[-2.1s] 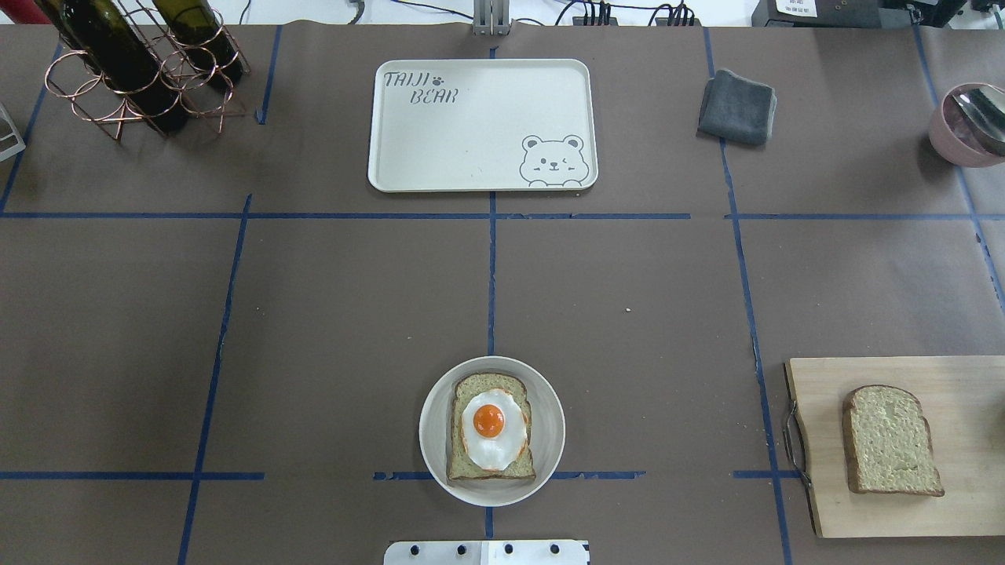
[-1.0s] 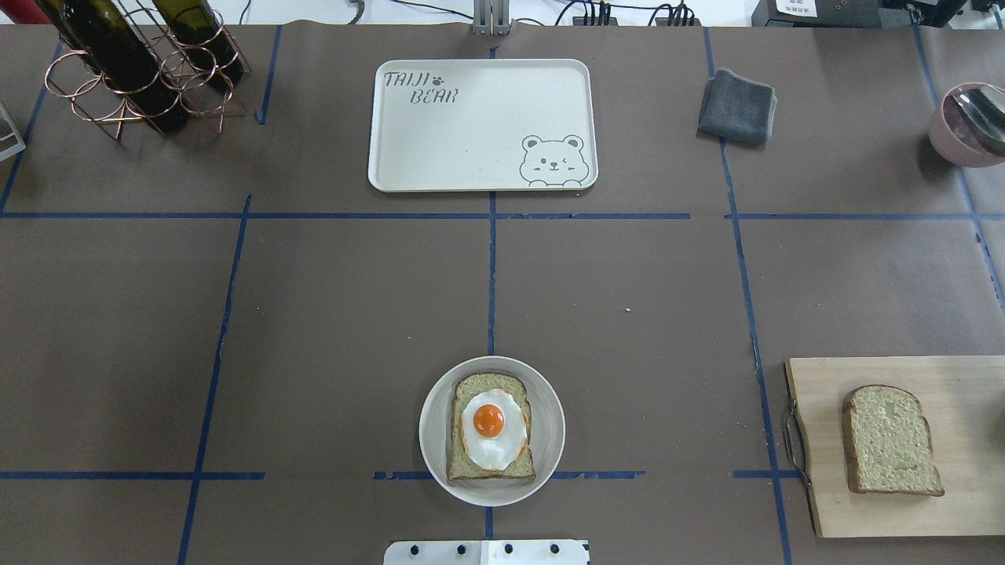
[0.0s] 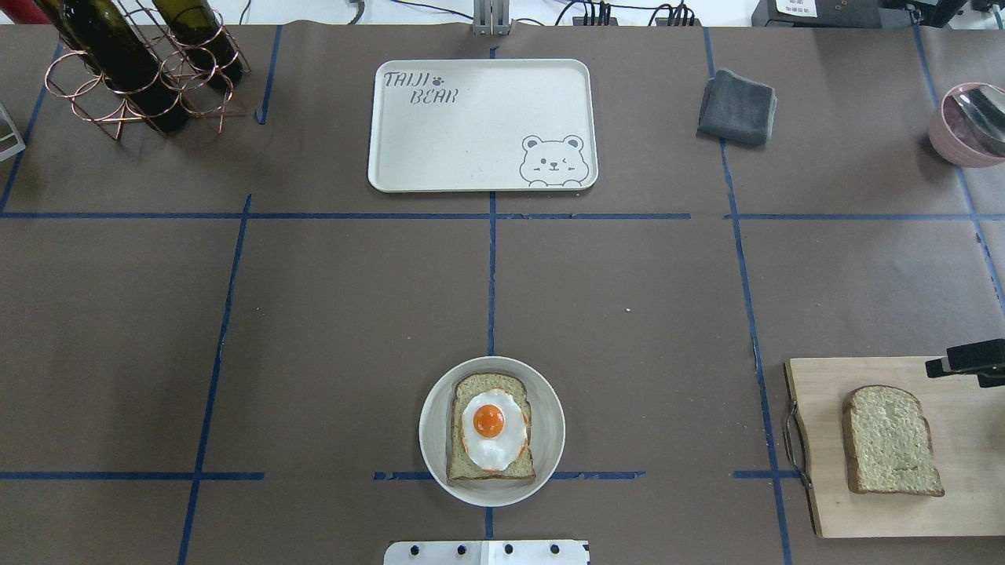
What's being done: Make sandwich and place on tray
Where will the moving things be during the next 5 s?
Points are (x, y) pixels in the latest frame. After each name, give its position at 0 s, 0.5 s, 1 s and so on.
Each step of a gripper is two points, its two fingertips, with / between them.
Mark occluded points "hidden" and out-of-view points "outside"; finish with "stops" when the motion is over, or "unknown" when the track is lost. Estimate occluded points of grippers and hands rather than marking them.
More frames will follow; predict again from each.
plain bread slice: (890, 441) (890, 441) (890, 441) (890, 441) (890, 441) (890, 441) (888, 439) (883, 437) (823, 421) (661, 379) (499, 382)
robot's right gripper: (930, 369)/(979, 378) (896, 397)/(942, 408) (888, 416)/(925, 424) (892, 422)/(930, 430) (904, 429)/(942, 437) (908, 434)/(940, 441) (912, 436)/(932, 441) (914, 435)/(919, 436) (875, 420)/(880, 422) (679, 371)/(682, 373) (534, 379)/(538, 381)

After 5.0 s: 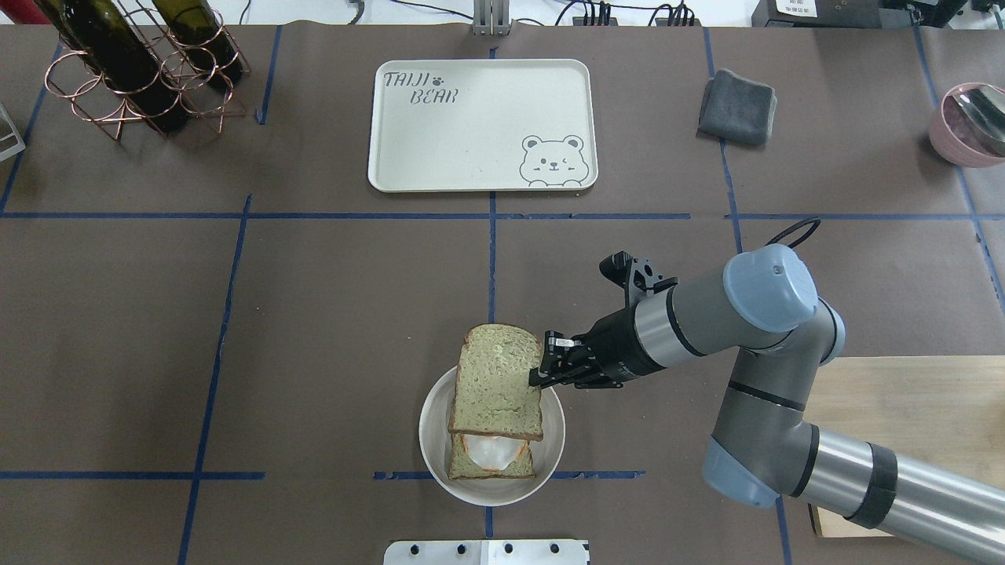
plain bread slice: (499, 381) (490, 402) (488, 411) stops
robot's left gripper: outside outside outside outside outside/(22, 214) (110, 255)/(160, 253) (264, 341)/(317, 326) (356, 423)/(395, 408) (391, 456)/(425, 444) (407, 450)/(439, 439) (425, 444)/(434, 441)
robot's right gripper: (536, 378)/(540, 380) (525, 401)/(529, 402) (522, 408)/(526, 410) (507, 392)/(537, 403) (583, 306)/(634, 337) (711, 228)/(758, 270) (834, 246)/(881, 272) (892, 265)/(940, 284) (897, 267)/(945, 285) stops

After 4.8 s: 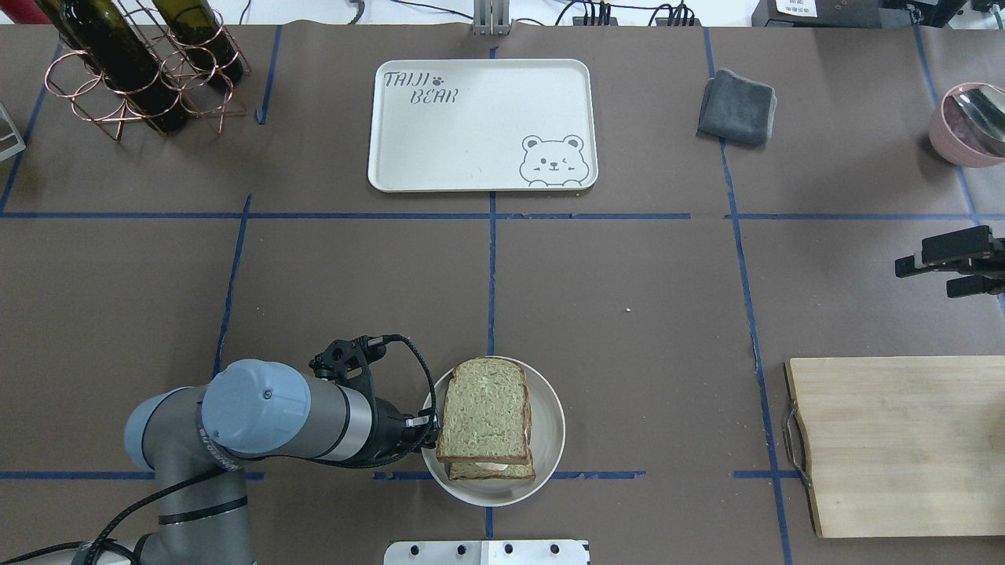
plain bread slice: (484, 411) (487, 408) (490, 404) (495, 387) (505, 323) (518, 246) (519, 142) (488, 108) (481, 100) stops
round white plate: (492, 430) (494, 427) (496, 424) (500, 407) (510, 343) (523, 266) (525, 162) (492, 128) (485, 120) stops
bread slice with egg topping: (490, 427) (492, 425) (495, 423) (499, 408) (510, 345) (524, 270) (525, 167) (493, 131) (486, 123) stops
fried egg: (493, 428) (495, 425) (496, 422) (500, 404) (512, 340) (526, 263) (527, 159) (495, 124) (488, 116) stops
robot's left gripper: (418, 447)/(440, 439) (427, 444)/(432, 442) (427, 446)/(433, 444) (437, 436)/(440, 435) (447, 386)/(450, 385) (466, 308)/(468, 306) (483, 203)/(484, 201) (454, 162)/(455, 161) (448, 157)/(449, 155) (446, 156)/(458, 145) (417, 160)/(433, 145)
robot's right gripper: (898, 270)/(946, 289) (900, 271)/(948, 290) (902, 275)/(951, 294) (903, 275)/(951, 294) (905, 278)/(954, 297) (909, 282)/(958, 301) (913, 289)/(962, 308) (908, 285)/(957, 304) stops

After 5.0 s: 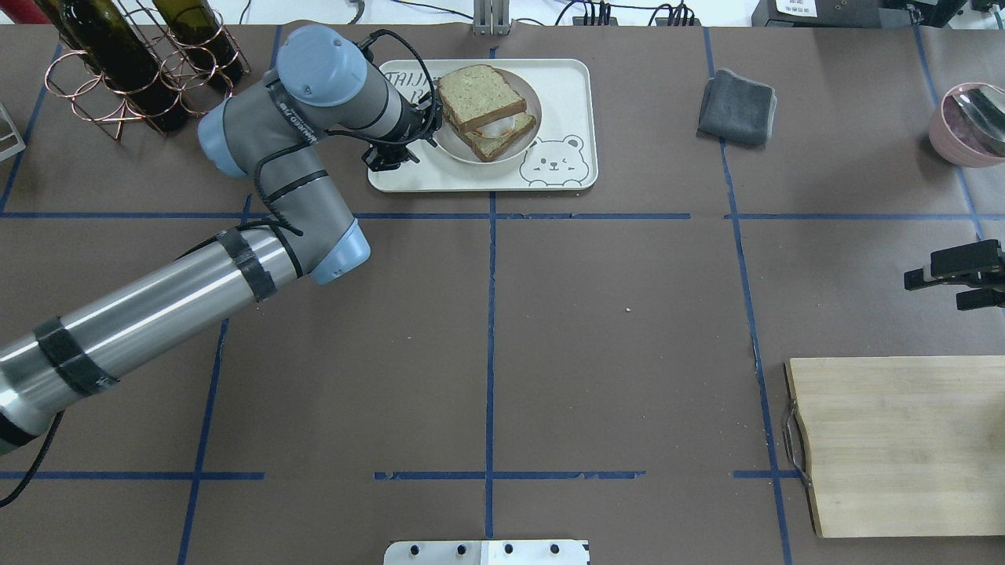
robot's left gripper: (419, 159)/(435, 144) (349, 194)/(368, 183) (193, 206)/(215, 203) outside/(7, 193) outside outside outside outside outside outside outside
robot's right gripper: (908, 282)/(957, 301) (913, 280)/(962, 297) (980, 271)/outside outside outside outside outside outside outside outside outside

